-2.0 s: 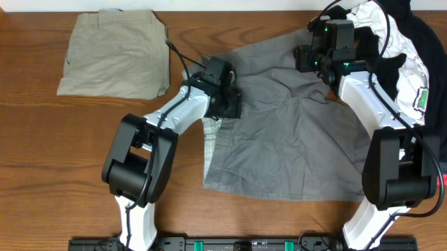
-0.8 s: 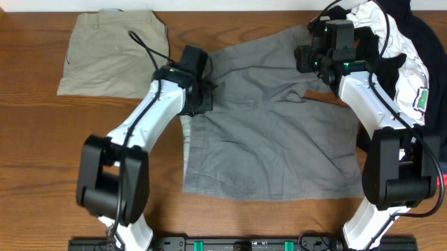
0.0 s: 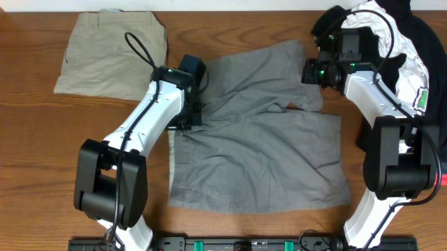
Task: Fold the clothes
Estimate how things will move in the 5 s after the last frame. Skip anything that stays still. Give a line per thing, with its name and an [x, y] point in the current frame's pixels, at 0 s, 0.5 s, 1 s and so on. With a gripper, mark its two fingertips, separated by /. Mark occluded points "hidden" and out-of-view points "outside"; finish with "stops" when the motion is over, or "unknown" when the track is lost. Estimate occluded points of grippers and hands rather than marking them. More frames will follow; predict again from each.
robot's left gripper: [179, 123]/[180, 123] [161, 122]/[190, 123] [149, 111]/[183, 109] [151, 143]/[186, 138] [163, 189]/[193, 177] [163, 200]/[177, 182] [158, 199]/[169, 176] [172, 201]/[182, 172] [176, 206]/[186, 183] [178, 203]/[181, 198] [185, 189]/[185, 188]
robot's right gripper: [304, 71]/[304, 71] [294, 76]/[307, 78] [306, 81]/[335, 87] [317, 123]/[351, 131] [306, 161]/[339, 173] [316, 169]/[342, 190] [320, 181]/[344, 208] [321, 188]/[345, 216] [320, 189]/[343, 216] [320, 189]/[343, 216] [319, 193]/[343, 222]

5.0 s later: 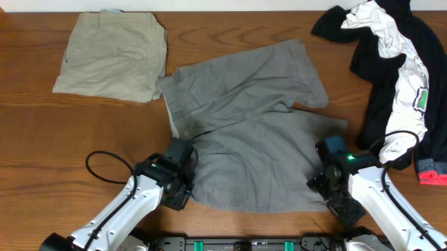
dark grey shorts: [254, 132] [256, 131] [256, 131] [256, 131] [256, 129] [255, 121] [255, 114] [254, 110] [252, 117] [254, 114] [255, 110]
robot's left gripper: [185, 189]/[185, 188] [184, 186]/[184, 185] [184, 186]/[184, 185] [184, 186]/[184, 185] [184, 185]/[184, 184] [185, 182]/[186, 181] [175, 151]/[176, 150] [161, 138]/[162, 138] [150, 140]/[150, 140] [147, 132]/[148, 131] [161, 93]/[161, 92]
robot's right gripper: [319, 193]/[343, 222] [322, 194]/[345, 224] [335, 190]/[352, 224] [336, 194]/[353, 224] [335, 187]/[345, 206] [338, 189]/[338, 189] [357, 156]/[357, 156] [366, 145]/[366, 145] [368, 150]/[368, 150] [355, 114]/[355, 114] [341, 91]/[341, 91]

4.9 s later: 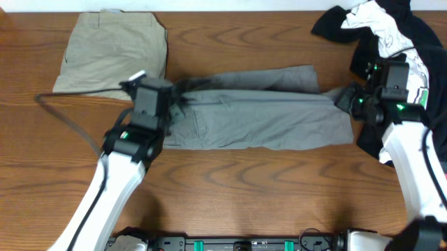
dark grey shorts: [256, 112] [254, 103] [252, 97] [250, 97] [248, 96] [247, 96] [247, 96] [249, 96] stops
robot's left gripper: [159, 99]/[160, 98] [166, 77]/[167, 77] [167, 67]/[167, 66] [142, 69]/[170, 51] [154, 88]/[183, 77] [162, 98]/[183, 89] stops
robot's right gripper: [344, 97]/[344, 97] [333, 79]/[333, 79] [329, 67]/[329, 67] [318, 46]/[346, 55] [299, 73]/[299, 73] [290, 87]/[290, 87] [303, 74]/[304, 74] [323, 42]/[324, 42] [275, 76]/[291, 75] [278, 74]/[290, 73] [283, 46]/[299, 43]

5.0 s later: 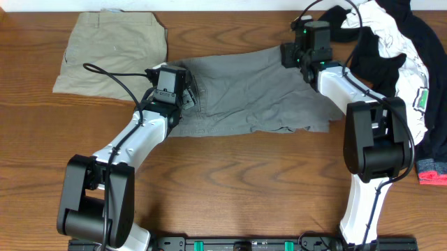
dark grey shorts: [251, 93] [251, 92] [251, 92] [251, 91] [251, 91] [251, 91] [249, 90] [242, 89] [235, 87] [248, 86] [261, 83]
robot's left gripper: [163, 99]/[183, 90] [160, 102]/[184, 93] [156, 107]/[167, 102] [158, 110]/[163, 108] [150, 109]/[167, 103] [163, 109]/[178, 106] [177, 111]/[178, 111] [153, 97]/[153, 97] [157, 86]/[158, 86] [224, 71]/[224, 71] [260, 71]/[261, 71]
robot's right gripper: [283, 46]/[299, 43] [286, 62]/[314, 60] [305, 71]/[305, 71] [312, 83]/[312, 83] [310, 79]/[310, 79] [310, 79]/[310, 79] [309, 79]/[309, 79] [298, 84]/[298, 84] [290, 86]/[290, 86] stops

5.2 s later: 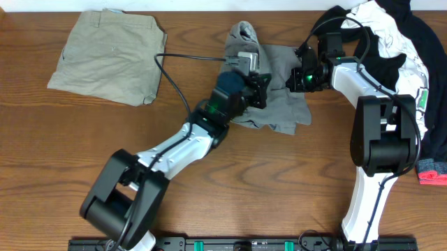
dark grey shorts: [266, 82] [264, 86] [263, 86] [263, 87] [268, 86] [282, 84] [282, 84] [282, 84] [278, 82] [252, 77] [228, 73]
robot's left gripper: [267, 72]/[267, 72] [255, 69]/[284, 74] [220, 67]/[250, 66] [181, 80]/[211, 74] [181, 80]/[212, 75] [185, 79]/[215, 76] [242, 76]/[247, 77] [254, 93]/[255, 93] [248, 99]/[249, 99] [185, 79]/[197, 78] [190, 54]/[215, 62]
robot's right gripper: [287, 86]/[287, 86] [286, 84]/[286, 84] [307, 73]/[316, 74] [277, 81]/[296, 79] [288, 83]/[288, 83] [295, 81]/[321, 82] [332, 47]/[337, 48] [332, 50]/[337, 50] [333, 52]/[337, 52] [333, 53]/[341, 53] [330, 51]/[344, 53]

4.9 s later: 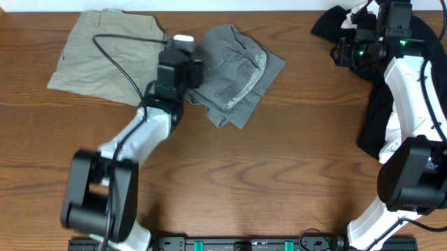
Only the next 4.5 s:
dark grey shorts: [228, 73] [228, 73] [227, 73] [227, 73] [227, 73] [221, 69] [207, 61] [199, 56] [190, 38] [139, 31]
robot's left gripper: [176, 54]/[200, 57] [222, 74]/[242, 90] [245, 74]/[261, 95] [244, 78]/[259, 99] [246, 82]/[260, 103] [242, 76]/[249, 86] [229, 75]/[230, 76] [220, 34]/[221, 34] [169, 8]/[170, 8] [126, 19]/[127, 18]

